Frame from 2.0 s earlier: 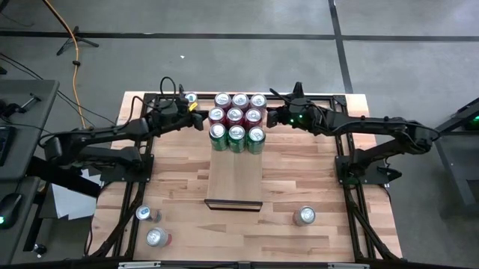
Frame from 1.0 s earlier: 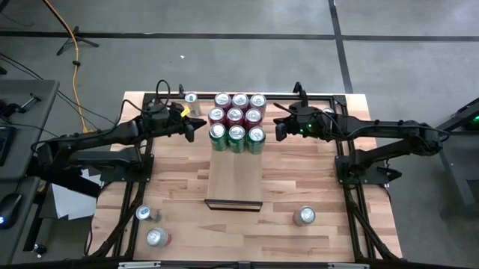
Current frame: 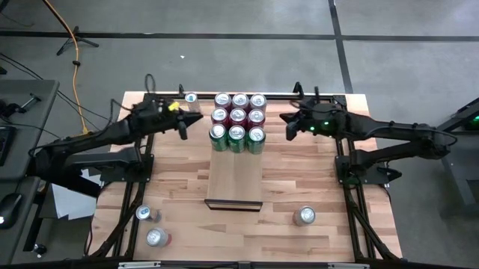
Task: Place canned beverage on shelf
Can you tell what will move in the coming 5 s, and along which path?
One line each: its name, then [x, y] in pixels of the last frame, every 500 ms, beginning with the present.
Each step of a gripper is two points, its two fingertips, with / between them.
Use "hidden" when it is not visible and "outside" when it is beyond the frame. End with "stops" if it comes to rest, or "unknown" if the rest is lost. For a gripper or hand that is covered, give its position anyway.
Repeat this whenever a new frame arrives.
robot's left gripper: [202, 115]/[202, 115] [191, 121]/[191, 121] stops
robot's right gripper: [279, 115]/[279, 115] [276, 119]/[276, 119] [276, 120]/[276, 120] [276, 120]/[276, 120] [278, 128]/[277, 124] [302, 182]/[307, 172] [302, 214]/[312, 202] [303, 217]/[315, 206] [305, 223]/[316, 212] [305, 222]/[314, 210] [303, 221]/[312, 208]

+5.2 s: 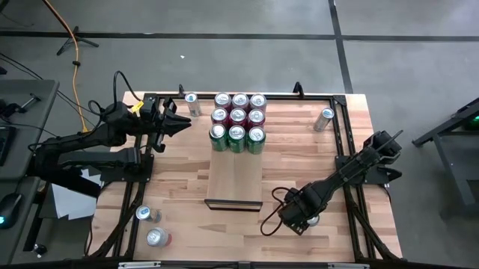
silver and pink can: [308, 220] [308, 219] [308, 219] [307, 220] [303, 212] [291, 186] [268, 171] [252, 172] [245, 169] [242, 167] [231, 159]
robot's left gripper: [192, 121]/[192, 121] [191, 121]/[191, 121] [191, 121]/[191, 121] [191, 121]/[191, 121] [191, 121]/[191, 121] [194, 111]/[192, 118] [221, 144]/[209, 165] [245, 155]/[239, 174] [244, 166]/[240, 183] [242, 164]/[239, 177] [225, 152]/[223, 165]
robot's right gripper: [303, 221]/[313, 209] [300, 219]/[309, 205] [302, 222]/[311, 206] [308, 227]/[318, 212] [305, 225]/[313, 213] [297, 184]/[305, 172] [277, 178]/[279, 163] [260, 181]/[261, 165] [253, 177]/[253, 160] [251, 175]/[251, 157] [256, 173]/[258, 150]

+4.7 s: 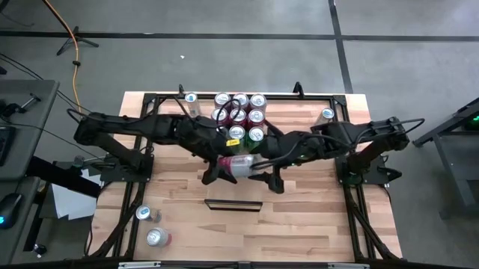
silver and pink can: [240, 166] [225, 155] [219, 149] [228, 154] [235, 161] [237, 165] [243, 166] [259, 165] [266, 177] [247, 171] [228, 164]
robot's left gripper: [240, 162]/[238, 174] [221, 145]/[220, 158] [223, 143]/[219, 154] [235, 152]/[230, 163] [243, 166]/[233, 176] [245, 169]/[234, 178] [245, 171]/[233, 180] [237, 166]/[220, 176] [197, 110]/[196, 127] [187, 106]/[187, 124] [192, 109]/[193, 126]
robot's right gripper: [250, 177]/[250, 155] [255, 174]/[257, 152] [228, 159]/[232, 138] [226, 157]/[226, 136] [231, 174]/[222, 151] [234, 181]/[222, 157] [233, 177]/[224, 159] [252, 176]/[244, 160] [265, 184]/[264, 168] [238, 168]/[242, 154] [218, 166]/[227, 152]

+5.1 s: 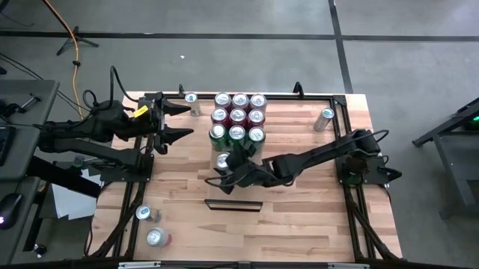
silver and pink can: [224, 164] [224, 164] [224, 164] [224, 165] [225, 165] [225, 165] [225, 165] [225, 165] [226, 164] [231, 158] [233, 155]
robot's left gripper: [192, 109]/[193, 126] [192, 109]/[193, 126] [192, 109]/[193, 126] [192, 109]/[193, 126] [191, 106]/[191, 124] [199, 121]/[197, 137] [215, 170]/[216, 186] [217, 166]/[225, 179] [217, 159]/[226, 171] [222, 165]/[222, 166] [204, 165]/[204, 165]
robot's right gripper: [215, 167]/[225, 153] [215, 166]/[225, 153] [214, 168]/[224, 155] [214, 172]/[226, 155] [233, 179]/[239, 157] [248, 177]/[253, 155] [255, 173]/[261, 151] [256, 173]/[262, 151] [256, 172]/[262, 151] [255, 172]/[262, 150] [260, 178]/[268, 158]

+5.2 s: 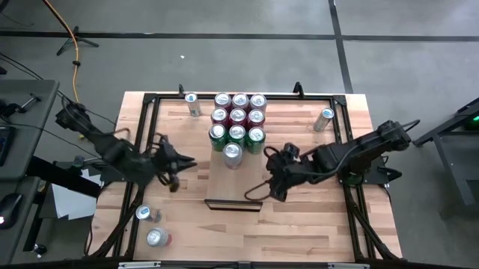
silver and pink can: [233, 155] [233, 155] [233, 155] [233, 155] [229, 155] [226, 156] [224, 156] stops
robot's left gripper: [195, 160]/[195, 160] [185, 153]/[185, 153] [181, 147]/[181, 147] [181, 146]/[181, 146] [181, 147]/[181, 147] [181, 146]/[181, 146] [181, 146]/[181, 146] [181, 147]/[181, 147] [181, 148]/[181, 148] [188, 154]/[188, 154] [200, 151]/[200, 151]
robot's right gripper: [266, 181]/[272, 164] [255, 197]/[255, 196] [239, 167]/[240, 167] [244, 156]/[244, 156] [240, 151]/[240, 151] [234, 155]/[234, 155] [234, 153]/[234, 153] [238, 166]/[238, 166] [235, 161]/[235, 161] [232, 159]/[232, 159] [230, 157]/[230, 157]

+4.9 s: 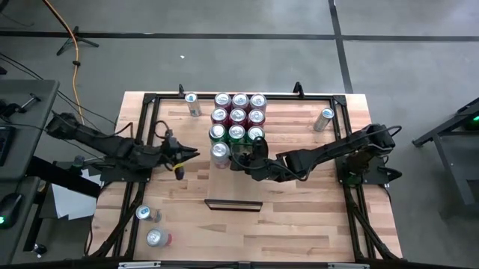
robot's left gripper: [197, 151]/[197, 151] [203, 150]/[203, 150] [189, 147]/[189, 147] [182, 136]/[182, 136] [187, 138]/[187, 138] [188, 137]/[188, 140] [188, 137]/[188, 140] [188, 139]/[188, 139] [188, 138]/[188, 139] [188, 124]/[188, 137] [195, 116]/[197, 137]
robot's right gripper: [230, 157]/[230, 157] [229, 156]/[229, 156] [248, 155]/[248, 155] [270, 135]/[270, 135] [269, 129]/[269, 129] [270, 131]/[270, 131] [270, 131]/[270, 131] stops

